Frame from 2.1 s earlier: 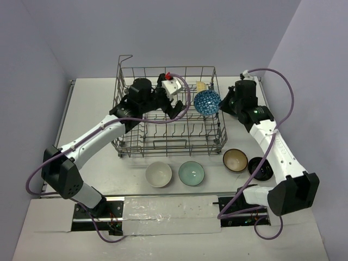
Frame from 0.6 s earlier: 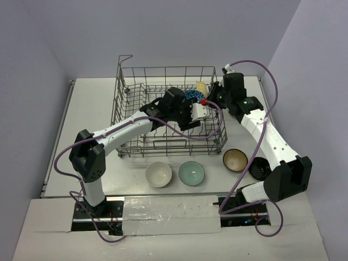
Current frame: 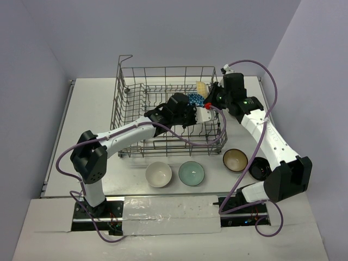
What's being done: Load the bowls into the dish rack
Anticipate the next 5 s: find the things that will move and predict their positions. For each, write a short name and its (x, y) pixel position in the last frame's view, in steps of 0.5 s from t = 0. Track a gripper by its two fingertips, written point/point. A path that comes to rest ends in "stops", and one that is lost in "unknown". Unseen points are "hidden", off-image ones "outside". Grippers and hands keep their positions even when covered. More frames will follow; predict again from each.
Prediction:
blue and red patterned bowl: (195, 104) (195, 106) (193, 107) (190, 105) (177, 91) (185, 79) (185, 83) stops
robot's left gripper: (197, 115)/(198, 117) (197, 117)/(198, 120) (195, 119)/(195, 121) (194, 119)/(194, 121) (177, 95)/(178, 96) (191, 77)/(192, 77) (188, 77)/(189, 76) (188, 80)/(189, 79) (190, 75)/(191, 75) (191, 73)/(192, 73) (189, 76)/(190, 75)
robot's right gripper: (205, 102)/(205, 102) (203, 104)/(205, 104) (199, 105)/(208, 107) (211, 89)/(221, 94) (224, 89)/(234, 94) (223, 90)/(234, 96) (222, 92)/(232, 97) (218, 93)/(228, 98) (217, 94)/(226, 98) stops

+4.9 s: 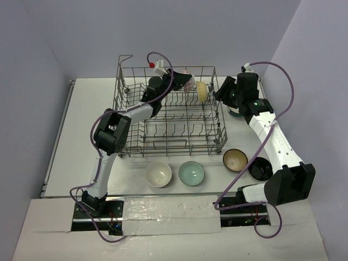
blue and red patterned bowl: (188, 82) (185, 84) (182, 87) stops
robot's left gripper: (190, 75)/(191, 74) (188, 77)/(188, 77) (182, 82)/(185, 80) (182, 86)/(188, 80) (182, 86)/(188, 80) (182, 87)/(189, 81) (182, 88)/(190, 82) (182, 89)/(191, 82) (181, 92)/(191, 86) (180, 93)/(191, 88) (178, 93)/(190, 88)

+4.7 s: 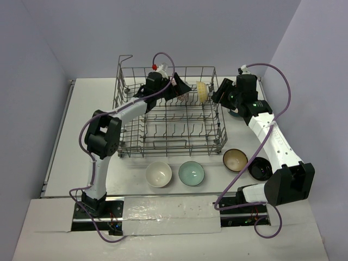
robot's left gripper: (180, 94)/(191, 89) (178, 93)/(190, 88) (177, 92)/(190, 87) (178, 97)/(190, 93) (176, 99)/(190, 96) (170, 100)/(185, 98) (170, 92)/(185, 90) (163, 89)/(179, 91) (166, 105)/(183, 114) (171, 118)/(186, 129) (174, 109)/(191, 119)
robot's right gripper: (212, 96)/(222, 101) (212, 96)/(222, 101) (212, 97)/(222, 101) (212, 97)/(222, 101) (211, 97)/(221, 101) (211, 98)/(221, 101) (210, 99)/(220, 102) (217, 98)/(229, 102) (213, 107)/(224, 110) (211, 113)/(222, 115) (232, 103)/(240, 109)

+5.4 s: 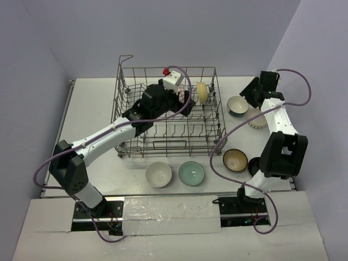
dark teal bowl with white interior: (238, 107) (238, 107) (238, 107) (238, 107) (238, 107) (238, 107) (235, 104) (233, 97) (231, 90) (221, 89) (203, 91)
robot's left gripper: (178, 94)/(195, 102) (183, 90)/(199, 98) (185, 91)/(200, 98) (185, 92)/(201, 99) (185, 93)/(200, 100) (186, 92)/(201, 100) (186, 93)/(201, 100) (186, 93)/(201, 100) (190, 98)/(204, 108) (189, 96)/(204, 108) (185, 89)/(199, 105)
robot's right gripper: (241, 94)/(249, 101) (254, 97)/(261, 105) (253, 90)/(260, 97) (249, 93)/(257, 99) (246, 96)/(253, 100) (243, 100)/(248, 103) (242, 103)/(245, 105) (242, 104)/(243, 105) (238, 99)/(238, 99) (247, 88)/(247, 88) (220, 84)/(220, 84)

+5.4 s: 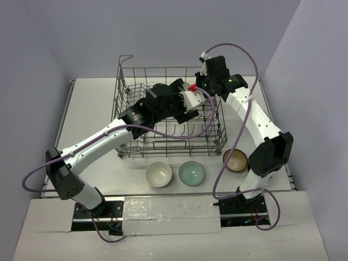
dark teal bowl with white interior: (188, 94) (186, 98) (183, 101) (180, 103) (178, 104) (177, 106) hidden hidden hidden (155, 78) (157, 78)
robot's left gripper: (183, 90)/(193, 109) (185, 107)/(189, 124) (188, 110)/(189, 117) (187, 114)/(187, 116) (184, 115)/(184, 117) (184, 119)/(185, 121) (184, 122)/(185, 123) (180, 109)/(181, 111) (156, 78)/(157, 79) (160, 74)/(160, 73) (162, 67)/(162, 67)
robot's right gripper: (194, 95)/(194, 95) (195, 99)/(196, 99) (196, 101)/(196, 101) (193, 101)/(194, 101) (189, 105)/(195, 104) (184, 104)/(193, 103) (189, 92)/(199, 92) (209, 75)/(219, 78) (207, 81)/(218, 84) stops

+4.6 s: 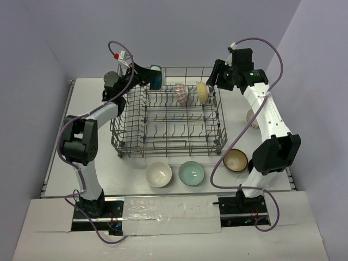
dark teal bowl with white interior: (156, 78) (157, 78) (159, 77) (161, 82) (163, 86) (164, 84) (163, 84) (162, 83) (167, 83) (165, 85) (164, 85)
robot's left gripper: (160, 72)/(161, 72) (162, 68)/(163, 67) (165, 70)/(165, 69) (170, 74)/(171, 73) (169, 78)/(169, 78) (170, 77)/(170, 76) (169, 77)/(170, 76) (167, 78)/(168, 77) (169, 78)/(170, 77) (169, 82)/(170, 81) (169, 72)/(170, 70)
robot's right gripper: (207, 82)/(217, 85) (207, 83)/(217, 86) (206, 82)/(217, 85) (197, 84)/(206, 87) (194, 85)/(202, 88) stops

